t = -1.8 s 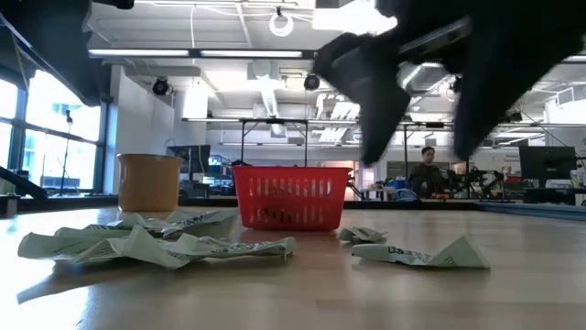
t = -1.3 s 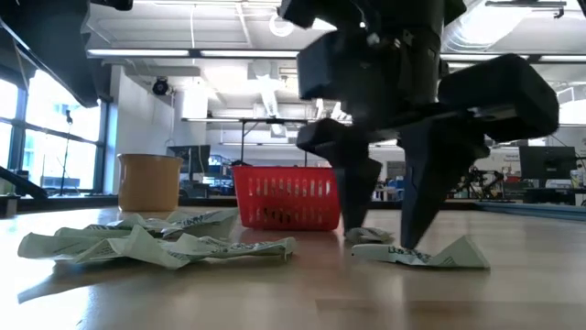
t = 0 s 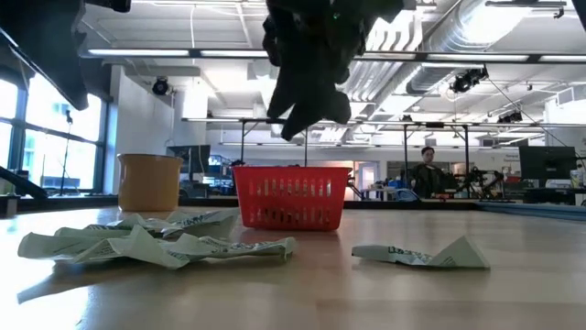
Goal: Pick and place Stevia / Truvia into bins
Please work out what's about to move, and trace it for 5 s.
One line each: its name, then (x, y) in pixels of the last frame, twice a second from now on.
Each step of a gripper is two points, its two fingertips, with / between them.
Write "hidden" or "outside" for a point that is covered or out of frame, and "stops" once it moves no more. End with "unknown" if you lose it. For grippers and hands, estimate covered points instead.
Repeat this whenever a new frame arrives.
small crumpled green sweetener packet: hidden hidden hidden hidden hidden hidden (422, 220) (405, 198) (335, 109) hidden hidden
robot's left gripper: (83, 110)/(80, 102) (148, 186)/(118, 195) (190, 196)/(150, 198) (183, 230)/(175, 232) (280, 120)/(279, 120) (228, 140)/(217, 135) (115, 109)/(100, 106) (25, 139)/(8, 139) (49, 181)/(38, 176) (177, 167)/(168, 158) (210, 235)/(199, 238)
robot's right gripper: (270, 115)/(281, 133) (432, 87)/(408, 91) (485, 127)/(471, 134) (458, 135)/(456, 143) (462, 139)/(457, 143) (487, 127)/(462, 139) (448, 230)/(437, 216) (415, 230)/(415, 230) (317, 126)/(319, 130) (368, 129)/(366, 138) (394, 138)/(388, 140)

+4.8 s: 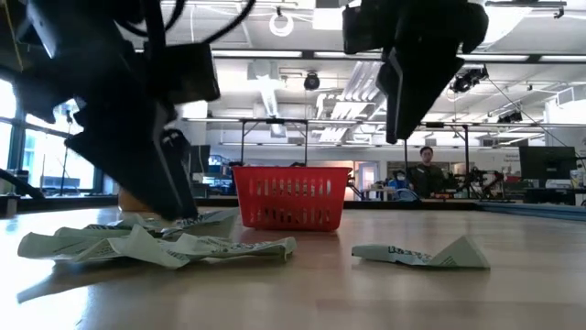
green sweetener packet: (202, 225) (185, 203) hidden hidden hidden hidden hidden hidden hidden hidden hidden
green sweetener packet: (423, 254) (423, 254) (423, 254) (423, 254) (423, 253) (401, 219) (309, 111) hidden hidden hidden hidden
green sweetener packet: (141, 225) (140, 228) (140, 228) (140, 228) (140, 228) (140, 228) (140, 228) (142, 226) (189, 208) (233, 165) hidden
robot's left gripper: (194, 219)/(177, 216) (188, 212)/(188, 212) (270, 135)/(270, 133) (202, 114)/(198, 91) (60, 116)/(31, 103) (61, 112)/(32, 102) (139, 161)/(129, 149) (137, 186)/(105, 183) (168, 231)/(157, 233) (265, 109)/(265, 109) (258, 143)/(256, 135)
robot's right gripper: (397, 138)/(389, 142) (400, 140)/(393, 141) (413, 122)/(402, 132) (460, 121)/(413, 150) (385, 269)/(386, 247) (417, 265)/(417, 264) (295, 134)/(300, 138) (358, 108)/(352, 109) (423, 134)/(409, 129) (476, 86)/(470, 83) (454, 78)/(447, 80)

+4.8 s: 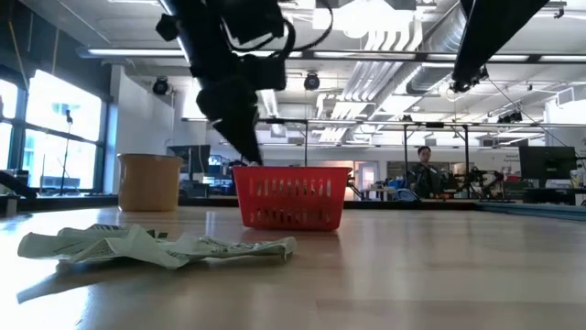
green sweetener packet: (111, 234) (111, 234) (111, 234) (111, 234) (111, 234) (111, 234) (112, 234) (129, 222) (202, 164) (284, 152) hidden
green sweetener packet: (136, 248) (136, 248) (136, 249) (138, 250) (148, 253) (154, 255) stops
robot's left gripper: (264, 164)/(264, 165) (182, 113)/(163, 97) (52, 128)/(5, 114) (48, 126)/(3, 113) (141, 129)/(132, 113) (134, 181)/(131, 161) (113, 231)/(131, 214) (135, 235)/(136, 234) (213, 132)/(213, 132) (286, 136)/(287, 133) (199, 146)/(181, 134)
robot's right gripper: (458, 80)/(456, 79) (386, 72)/(373, 94) (247, 126)/(241, 152) (270, 279)/(274, 262) (309, 105)/(309, 105) (316, 142)/(318, 142) (354, 143)/(349, 128) (405, 124)/(415, 101) (462, 112)/(482, 96) (489, 112)/(489, 100) (468, 159)/(399, 158)

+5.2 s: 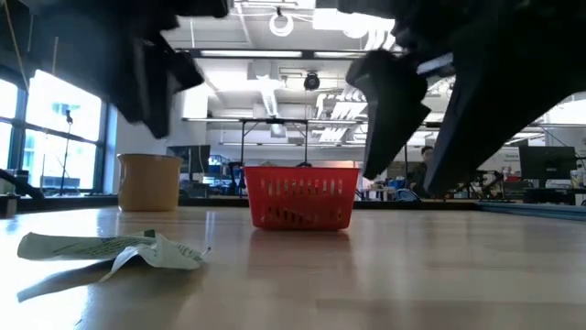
green sweetener packet: (84, 247) (84, 247) (92, 249) (116, 242) hidden hidden hidden hidden hidden hidden hidden
green sweetener packet: (154, 255) (154, 255) (151, 255) (147, 257) (144, 260) (144, 260) (144, 260) (154, 261) (205, 267) (328, 238) (327, 237)
robot's left gripper: (168, 141)/(145, 126) (128, 184)/(122, 144) (117, 233)/(115, 209) (93, 300)/(83, 307) (230, 139)/(229, 139) (286, 155)/(287, 157) (154, 28)/outside outside outside outside outside
robot's right gripper: (430, 192)/(369, 177) (433, 200)/(391, 197) (428, 201)/(388, 194) (424, 203)/(388, 193) (468, 202)/(443, 190) (479, 125)/(441, 147) (390, 78)/(271, 110) (250, 216)/(184, 206) (280, 324)/(231, 307) (363, 206)/(296, 209) (364, 256)/(303, 238)

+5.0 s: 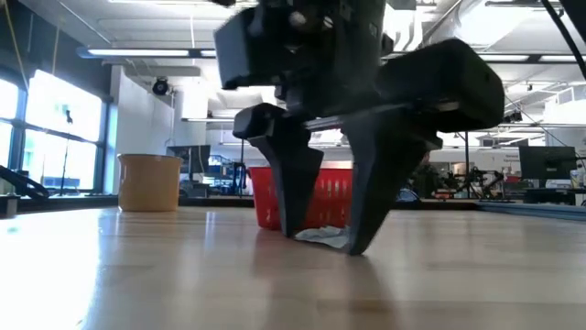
green sweetener packet: (327, 237) (322, 237) (316, 237) (314, 204) (318, 119) (281, 159) stops
robot's left gripper: outside outside outside outside outside outside outside outside outside outside (178, 25)/(173, 3)
robot's right gripper: (364, 256)/(303, 238) (354, 243)/(308, 227) (333, 246)/(287, 230) (329, 252)/(317, 247) (320, 124)/(319, 124) (299, 143)/(299, 144) (285, 103)/(294, 119) outside/(353, 32) outside outside/(469, 21) (463, 53)/(462, 79)

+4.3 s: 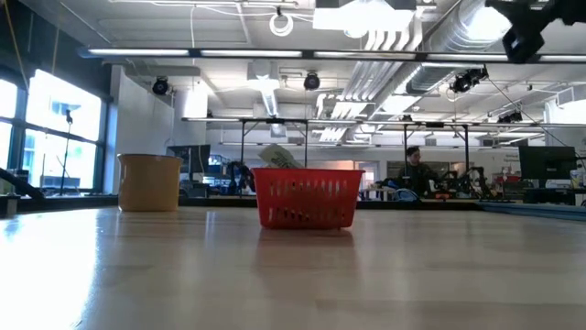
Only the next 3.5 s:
robot's left gripper: outside outside (143, 44)/(135, 22) (147, 111)/(146, 94) (142, 137)/(143, 124) stops
robot's right gripper: outside (464, 33)/(459, 61) (463, 20)/(456, 48) (454, 47)/(447, 71) (447, 81)/(446, 100) stops

